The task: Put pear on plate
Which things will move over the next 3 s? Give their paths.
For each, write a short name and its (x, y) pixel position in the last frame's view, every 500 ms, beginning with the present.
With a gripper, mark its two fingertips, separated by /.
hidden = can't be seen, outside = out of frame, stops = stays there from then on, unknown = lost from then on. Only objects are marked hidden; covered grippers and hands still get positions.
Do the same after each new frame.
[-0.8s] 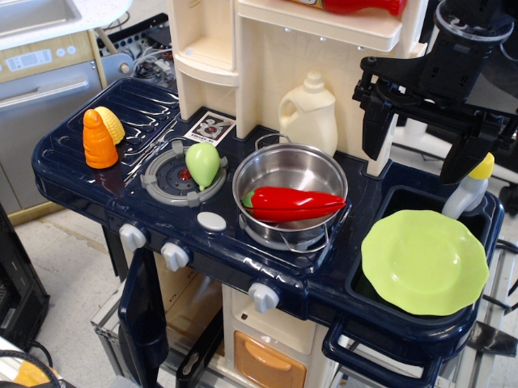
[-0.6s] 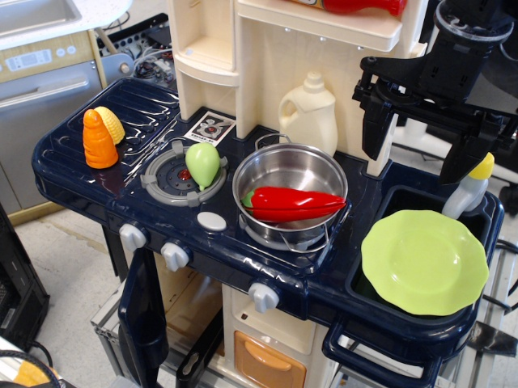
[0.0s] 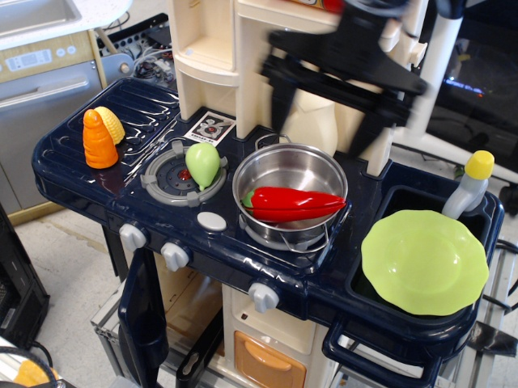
light green toy pear: (202, 164) (202, 164) (202, 164) (201, 164) (199, 164) (198, 163) (196, 155)
black robot gripper: (276, 133)/(353, 158) (170, 116)/(231, 141) (159, 136)/(210, 156) (163, 144)/(211, 163) (167, 152)/(212, 170) (171, 160)/(213, 177) (174, 157)/(212, 174)

